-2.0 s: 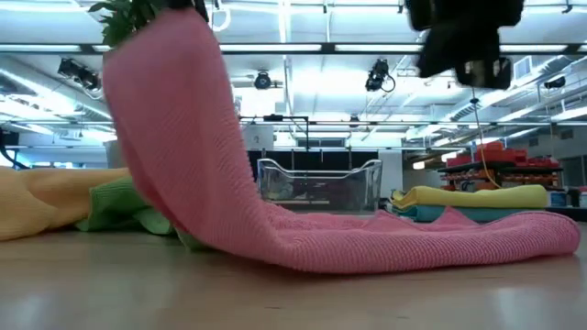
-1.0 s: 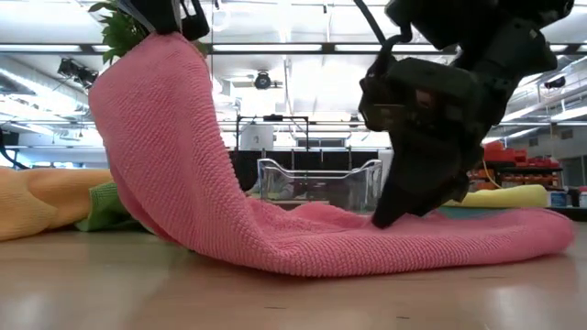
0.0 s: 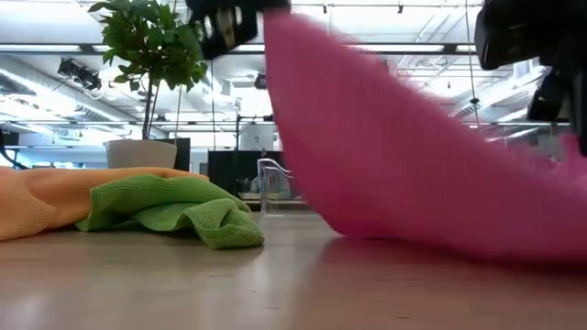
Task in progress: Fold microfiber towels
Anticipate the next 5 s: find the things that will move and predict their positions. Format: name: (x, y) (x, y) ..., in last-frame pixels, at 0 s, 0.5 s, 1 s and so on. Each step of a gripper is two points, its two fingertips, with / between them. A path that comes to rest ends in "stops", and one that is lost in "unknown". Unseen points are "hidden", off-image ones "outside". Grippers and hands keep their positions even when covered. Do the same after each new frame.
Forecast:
pink microfiber towel: (408, 170) (408, 216) (408, 216) (427, 169) (438, 118) (428, 96) (422, 197) (422, 213) (427, 225) (431, 222) (439, 230)
robot's left gripper: (284, 23)/(284, 22) (276, 109)/(276, 108) (272, 109)/(272, 108) (287, 64)/(287, 62) outside outside (288, 79)/(288, 78) (310, 107)/(310, 107) (310, 153)/(310, 153) (302, 159)/(303, 159) (295, 164)/(304, 161)
robot's right gripper: outside (552, 157)/(546, 171) (585, 153)/(575, 167) (564, 97)/(563, 98) outside outside outside outside outside outside outside

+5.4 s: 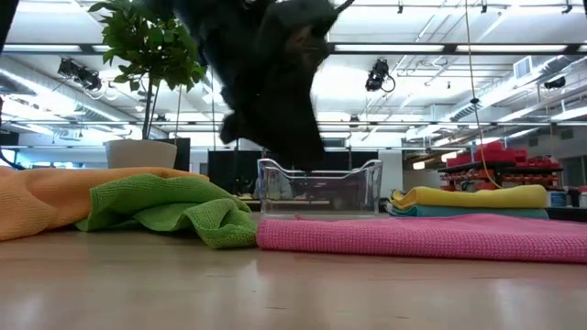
pink microfiber towel: (445, 237) (452, 237) (477, 240) (477, 240) (504, 249) (504, 249) (512, 253) (523, 258) stops
robot's left gripper: (316, 172)/(326, 164) (334, 237)/(335, 236) (453, 68)/(454, 66) (383, 223)/(384, 223) (437, 202)/(438, 201) (401, 194)/(402, 193) (397, 253)/(397, 253) (534, 96)/(536, 95) (397, 166)/(364, 169) (382, 254)/(329, 269) (362, 261)/(333, 269)

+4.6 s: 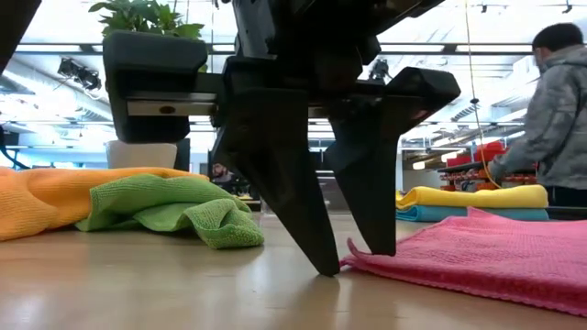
pink microfiber towel: (523, 258) (524, 260) (525, 261) (528, 259) (537, 182) (544, 158) (536, 188) (520, 212) (505, 226) (500, 228) (498, 228)
robot's left gripper: (379, 256)/(332, 270) (361, 262)/(334, 268) (361, 263)/(337, 269) (358, 281)/(345, 284) (373, 103)/(372, 100) outside (430, 153)/(431, 152) (418, 170)/(418, 169) (408, 185)/(409, 184) (416, 195)/(418, 194) (429, 186)/(432, 185)
robot's right gripper: outside outside outside outside outside outside outside outside outside (575, 159)/(579, 162) (573, 194)/(574, 195)

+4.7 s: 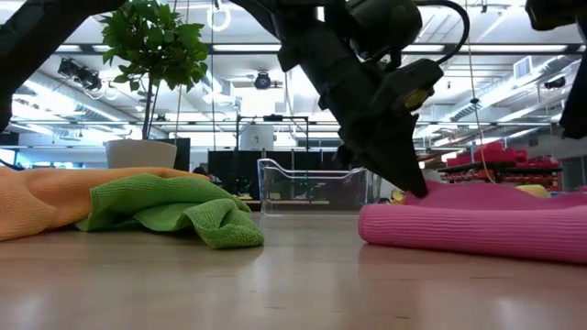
pink microfiber towel: (500, 227) (497, 229) (495, 230) (495, 230) (493, 228) (486, 229) (486, 229) (486, 229) (486, 229) (493, 225) (491, 201)
robot's left gripper: (419, 192)/(420, 192) (428, 197)/(429, 196) (389, 170)/(401, 162) (428, 207)/(438, 207) (400, 236)/(403, 237) (347, 161)/(354, 155) (353, 199)/(391, 174) (354, 235)/(396, 207) (355, 250)/(388, 231) (362, 261)/(368, 259) (377, 178)/(378, 177)
robot's right gripper: (570, 127)/(575, 136) (572, 224)/(573, 224) (571, 232)/(571, 232) (579, 233)/(579, 233) outside outside (539, 178)/(554, 195) (540, 211)/(564, 234) (508, 217)/(534, 242) (511, 230)/(512, 231) (487, 173)/(488, 173)

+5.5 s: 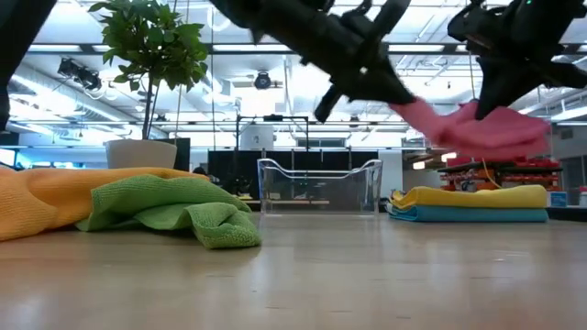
pink microfiber towel: (482, 130) (479, 164) (473, 183) stops
robot's left gripper: (408, 107)/(408, 106) (423, 146)/(423, 146) (408, 181)/(411, 180) (396, 170)/(407, 165) (424, 161)/(433, 158) (421, 185)/(427, 183) (336, 147)/(339, 146) (201, 127)/(196, 125) (156, 183)/(151, 175) (221, 140)/(183, 143) (268, 213)/(229, 231)
robot's right gripper: (481, 119)/(481, 119) (480, 142)/(480, 142) (481, 179)/(482, 179) (475, 178)/(485, 179) (468, 167)/(472, 167) (484, 191)/(485, 191) (460, 143)/(461, 143) (441, 103)/(441, 104) (433, 98)/(434, 99) (455, 110)/(455, 111) (510, 110)/(510, 112)

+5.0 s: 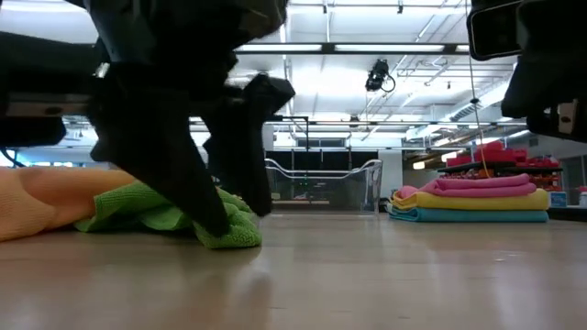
green microfiber towel: (172, 212) (172, 212) (208, 189) (320, 148) (437, 160) (404, 213) (406, 210) (415, 199) (483, 131) (395, 71) (399, 60)
orange microfiber towel: (60, 200) (60, 200) (64, 200) (88, 204) (128, 215) stops
robot's left gripper: (268, 213)/(229, 231) (256, 214)/(240, 220) (243, 236)/(243, 236) outside (286, 10)/(287, 9) (239, 166)/(239, 166) (247, 162)/(248, 162) (248, 163)/(248, 162) outside outside outside
robot's right gripper: (510, 110)/(510, 112) (517, 121)/(517, 122) (506, 121)/(506, 122) (518, 110)/(518, 112) outside outside/(530, 140) (554, 232)/(500, 224) (517, 181)/(514, 181) outside outside outside

